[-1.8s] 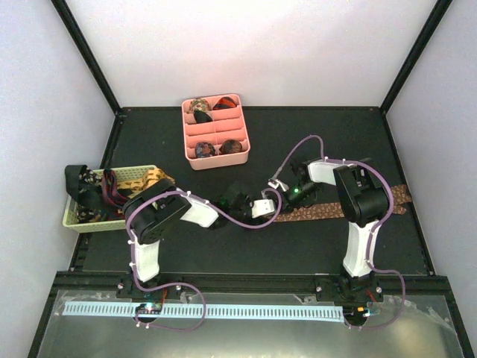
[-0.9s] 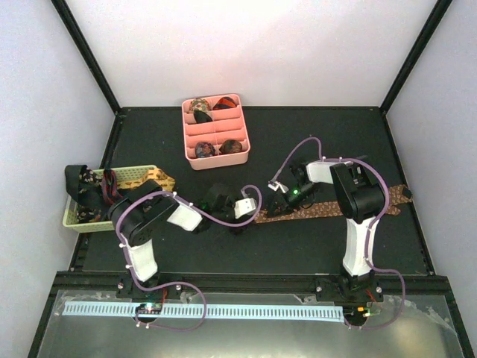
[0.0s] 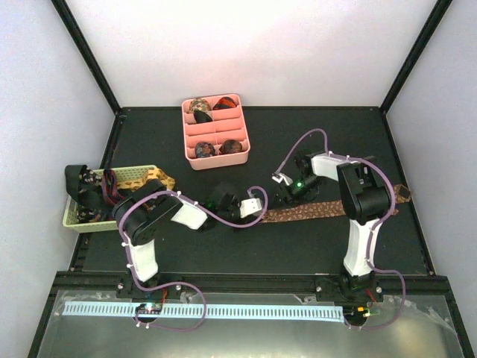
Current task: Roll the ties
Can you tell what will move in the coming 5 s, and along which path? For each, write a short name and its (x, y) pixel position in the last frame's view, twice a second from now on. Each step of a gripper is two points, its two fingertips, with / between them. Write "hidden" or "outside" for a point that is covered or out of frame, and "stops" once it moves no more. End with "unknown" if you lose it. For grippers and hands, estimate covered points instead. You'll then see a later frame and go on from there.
left gripper: (262, 213)/(261, 221) (262, 213)/(260, 221) (257, 208)/(251, 228) (264, 204)/(256, 230) (269, 210)/(266, 223) (261, 208)/(256, 228) (265, 210)/(262, 223) (272, 211)/(270, 220) stops
right gripper: (274, 198)/(282, 206) (266, 207)/(271, 213) (264, 212)/(267, 215) (267, 212)/(270, 215) (269, 211)/(272, 215) (268, 215)/(270, 218) (268, 216)/(271, 219) (271, 215)/(274, 218) (278, 208)/(284, 213) (279, 205)/(285, 212) (275, 209)/(279, 214)

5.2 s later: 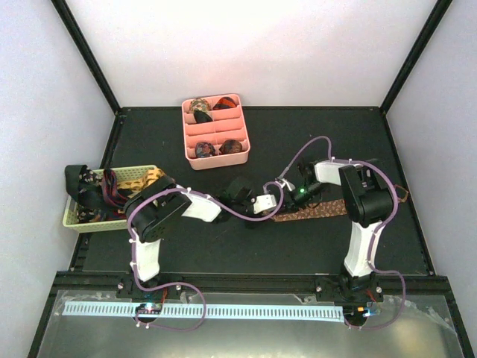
brown floral tie: (335, 207) (335, 207) (335, 207) (330, 208) (328, 208) stops
left gripper: (273, 210)/(270, 220) (265, 203)/(257, 227) (274, 210)/(272, 220) (264, 210)/(263, 219) (260, 199)/(254, 206) (260, 198)/(253, 205) (262, 204)/(259, 213) (264, 209)/(262, 219) stops
right gripper: (274, 211)/(277, 215) (271, 213)/(274, 216) (273, 212)/(276, 216) (267, 210)/(270, 214) (265, 212)/(268, 215) (264, 212)/(267, 215) (264, 210)/(266, 213) (265, 207)/(269, 212) (271, 201)/(279, 209) (269, 206)/(276, 212) (267, 211)/(271, 215)

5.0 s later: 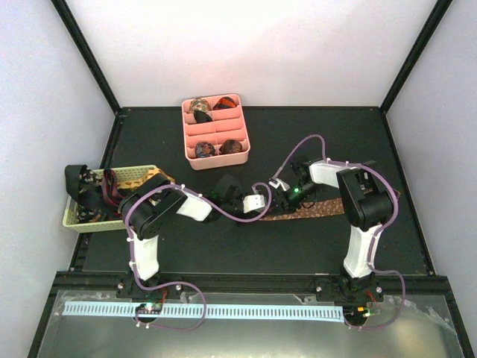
left gripper: (262, 210)/(261, 219) (261, 211)/(259, 220) (258, 207)/(252, 230) (261, 208)/(256, 230) (265, 213)/(263, 222) (258, 211)/(256, 223) (256, 207)/(252, 226) (260, 210)/(259, 220) (262, 210)/(260, 219) (260, 208)/(256, 222) (258, 205)/(251, 228)
right gripper: (267, 211)/(271, 216) (266, 211)/(270, 215) (266, 214)/(269, 217) (266, 216)/(269, 219) (267, 214)/(270, 218) (264, 213)/(267, 216) (264, 214)/(267, 217) (266, 210)/(270, 214) (271, 198)/(280, 206) (266, 205)/(272, 211) (265, 209)/(269, 213)

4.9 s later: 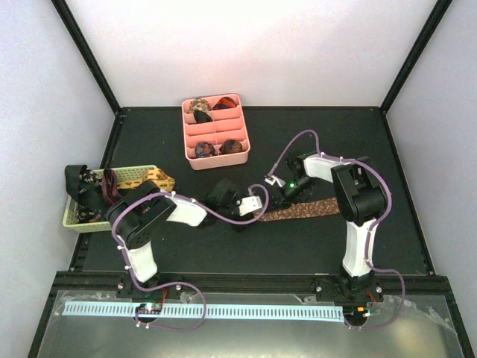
left gripper: (257, 205)/(250, 227) (260, 204)/(253, 230) (272, 210)/(270, 219) (265, 211)/(263, 220) (262, 208)/(258, 226) (268, 210)/(266, 220) (265, 210)/(263, 219) (264, 209)/(261, 220) (258, 202)/(252, 227) (269, 204)/(264, 224) (272, 210)/(270, 219)
right gripper: (265, 209)/(268, 213) (270, 211)/(273, 214) (271, 210)/(274, 213) (269, 213)/(272, 216) (268, 213)/(271, 216) (270, 210)/(274, 214) (272, 199)/(280, 207) (267, 205)/(273, 211) (270, 212)/(273, 215) (273, 212)/(276, 215) (273, 209)/(277, 213)

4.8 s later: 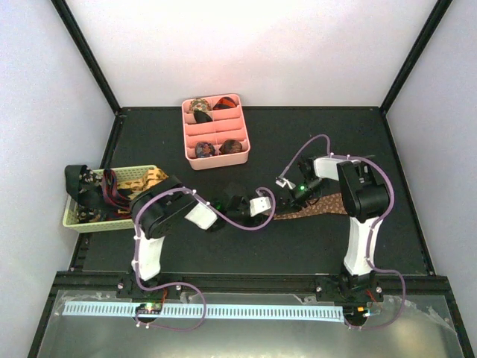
left gripper: (274, 210)/(271, 219) (270, 210)/(268, 219) (268, 210)/(266, 219) (264, 203)/(259, 225) (271, 206)/(268, 221) (271, 209)/(269, 219) (269, 210)/(266, 219) (265, 206)/(260, 224) (269, 202)/(262, 227) (280, 207)/(277, 219) (276, 209)/(274, 218)
right gripper: (274, 211)/(277, 214) (271, 206)/(277, 212) (270, 207)/(275, 212) (270, 208)/(274, 212) (274, 209)/(277, 213) (276, 205)/(281, 211) (274, 204)/(280, 210) (273, 207)/(277, 212) (276, 209)/(279, 212) (279, 209)/(282, 213) (282, 203)/(288, 209)

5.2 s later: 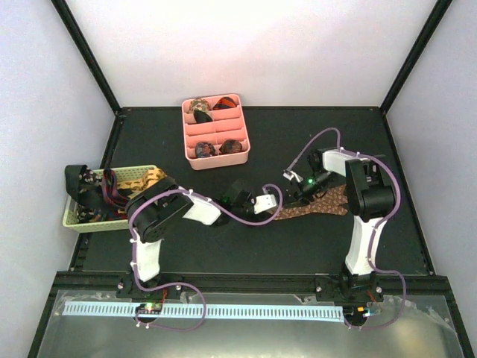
left gripper: (274, 210)/(272, 219) (274, 209)/(272, 219) (269, 202)/(262, 226) (275, 206)/(271, 221) stops
right gripper: (284, 200)/(291, 207) (277, 202)/(283, 209) (277, 210)/(280, 213) (279, 210)/(282, 213) (291, 202)/(296, 207) (319, 192)/(326, 200) (333, 202)/(337, 209) (329, 206)/(335, 214) (329, 194)/(333, 200) (333, 194)/(337, 200) (338, 199)/(341, 205)

